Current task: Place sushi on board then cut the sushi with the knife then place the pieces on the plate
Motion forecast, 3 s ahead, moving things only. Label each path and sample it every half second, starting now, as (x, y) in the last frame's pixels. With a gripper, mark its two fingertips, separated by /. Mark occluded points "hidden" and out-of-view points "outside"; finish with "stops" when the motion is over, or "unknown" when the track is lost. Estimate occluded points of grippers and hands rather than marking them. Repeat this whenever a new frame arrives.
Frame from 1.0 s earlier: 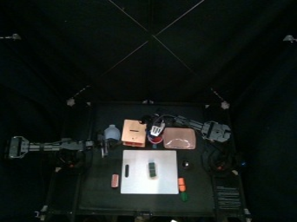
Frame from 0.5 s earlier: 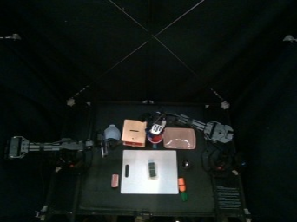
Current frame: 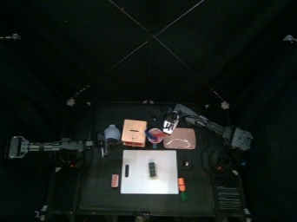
red plastic knife: (161, 134) (161, 141) (158, 149) (154, 154) (152, 156) (151, 159) (150, 160)
left gripper: (115, 149)/(116, 140) (116, 148)/(116, 140) (124, 151)/(124, 141) (131, 158)/(131, 148) (138, 162)/(138, 152) (142, 162)/(142, 153) (143, 163)/(143, 154)
right gripper: (164, 134)/(163, 133) (170, 141)/(170, 140) (168, 150)/(168, 148) (162, 155)/(162, 153) (160, 157)/(160, 155) (159, 159)/(159, 158) (158, 161)/(158, 159)

